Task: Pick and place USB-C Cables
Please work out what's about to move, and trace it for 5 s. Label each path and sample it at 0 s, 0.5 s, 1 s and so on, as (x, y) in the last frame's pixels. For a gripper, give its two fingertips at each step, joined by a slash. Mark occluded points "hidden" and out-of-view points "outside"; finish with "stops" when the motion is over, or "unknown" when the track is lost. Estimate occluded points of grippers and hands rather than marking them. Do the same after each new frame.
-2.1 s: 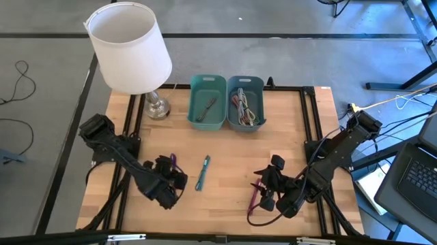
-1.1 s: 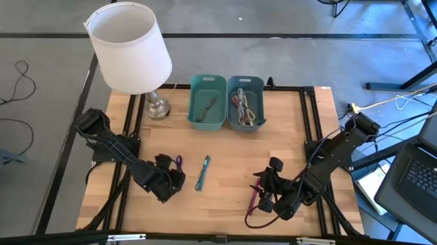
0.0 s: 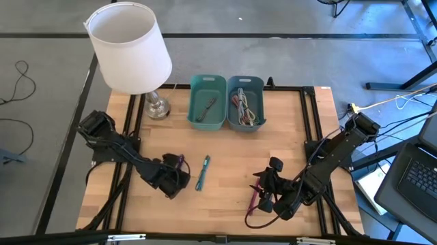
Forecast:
purple bundled cable: (177, 169) (195, 167) (208, 174) (216, 177) (216, 169) (215, 131) (214, 103) (212, 105) (212, 109) hidden hidden
robot's left gripper: (176, 168)/(180, 170) (195, 168)/(195, 169) (213, 185)/(213, 186) (218, 177)/(218, 178) (220, 169)/(220, 170) (223, 126)/(223, 127) (213, 102)/(214, 102) (209, 106)/(209, 106) (211, 107)/(214, 109) (220, 104)/(223, 108) (243, 137)/(243, 142)
robot's right gripper: (250, 185)/(253, 175) (249, 183)/(253, 173) (247, 184)/(251, 173) (236, 193)/(238, 181) (225, 184)/(226, 171) (237, 180)/(240, 169) (238, 182)/(241, 171) (238, 182)/(241, 171) (239, 183)/(241, 172) (239, 185)/(241, 173) (242, 187)/(244, 176)

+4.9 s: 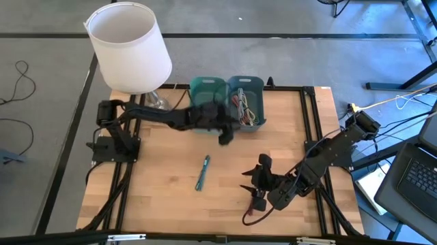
teal bundled cable: (203, 173) (203, 173) (203, 173) (203, 173) (203, 173) (205, 173) (211, 162) hidden (210, 99) (207, 110) (206, 111)
robot's left gripper: (241, 123)/(242, 128) (214, 184)/(214, 189) (202, 188)/(205, 193) (200, 172)/(204, 177) (199, 169)/(204, 174) (201, 169)/(202, 170) (211, 160)/(211, 161) (222, 112)/(222, 113) (212, 98)/(213, 98) (210, 106)/(211, 106) (209, 107)/(211, 108)
robot's right gripper: (240, 185)/(242, 174) (249, 187)/(251, 176) (246, 185)/(249, 174) (246, 186)/(249, 175) (246, 187)/(249, 176) (246, 187)/(249, 176) (246, 187)/(249, 176) (245, 188)/(248, 177) (243, 190)/(246, 179) stops

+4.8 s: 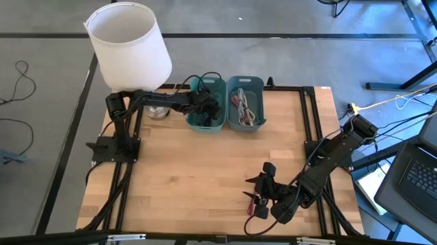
robot's left gripper: (210, 107)/(210, 107) (208, 106)/(213, 109) (220, 100)/(225, 103) (240, 146)/(241, 152) (233, 182)/(233, 190) (226, 191)/(225, 201) (224, 185)/(224, 194) stops
robot's right gripper: (243, 191)/(246, 181) (243, 192)/(246, 181) (243, 192)/(246, 181) (244, 193)/(246, 182) (246, 193)/(248, 182) (267, 207)/(270, 198) (247, 195)/(254, 191) (245, 195)/(253, 192) (247, 196)/(255, 194) (252, 196)/(260, 193) (257, 192)/(258, 191)

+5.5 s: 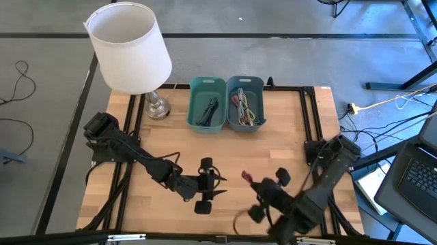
pink bundled cable: (253, 183) (242, 193) (246, 180) (242, 190) (238, 192) (234, 191) (231, 173) (228, 142) (225, 111) hidden hidden
robot's left gripper: (226, 181)/(226, 190) (236, 196)/(231, 206) (234, 193)/(230, 203) (237, 184)/(233, 194) (235, 190)/(230, 200) (234, 190)/(233, 194) (234, 192)/(233, 193) (236, 139)/(236, 140) (223, 99)/(224, 100) (214, 93)/(215, 93) (208, 103)/(208, 104)
robot's right gripper: (251, 183)/(252, 182) (239, 191)/(239, 190) (243, 179)/(243, 178) (236, 191)/(236, 190) (235, 191)/(235, 189) (230, 190)/(230, 189) (238, 195)/(240, 187) (256, 195)/(259, 184) (260, 195)/(263, 187) stops

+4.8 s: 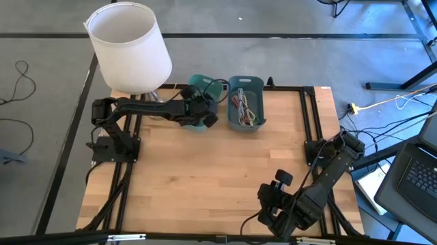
robot's left gripper: (205, 99)/(205, 100) (218, 102)/(218, 103) (211, 101)/(212, 101) (209, 105)/(209, 106) (210, 104)/(216, 110) (209, 104)/(214, 113) (172, 131)/(174, 141) (157, 127)/(159, 134) (170, 121)/(170, 121) (179, 121)/(179, 121) (186, 122)/(186, 122)
robot's right gripper: (260, 195)/(263, 188) (259, 197)/(262, 189) (258, 200)/(262, 192) (258, 200)/(262, 192) (258, 200)/(261, 193) (258, 201)/(261, 193) (258, 201)/(261, 193) (257, 203)/(260, 195) stops

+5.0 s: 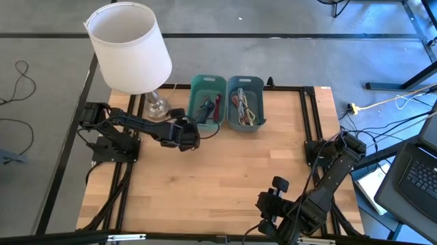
robot's left gripper: (186, 122)/(186, 122) (182, 117)/(182, 117) (175, 187)/(175, 187) (204, 217)/(204, 217) (180, 182)/(180, 182) (172, 181)/(172, 181) (182, 171)/(182, 171) (190, 143)/(190, 143) (187, 135)/(187, 135) (191, 138)/(191, 138) (184, 151)/(184, 151)
robot's right gripper: (256, 204)/(258, 196) (256, 203)/(259, 195) (265, 210)/(267, 202) (231, 196)/(231, 196) (250, 173)/(251, 173) (268, 191)/(268, 191) (263, 183)/(263, 183) (258, 161)/(258, 161) (263, 153)/(263, 153) (265, 149)/(265, 149) (267, 150)/(267, 150)

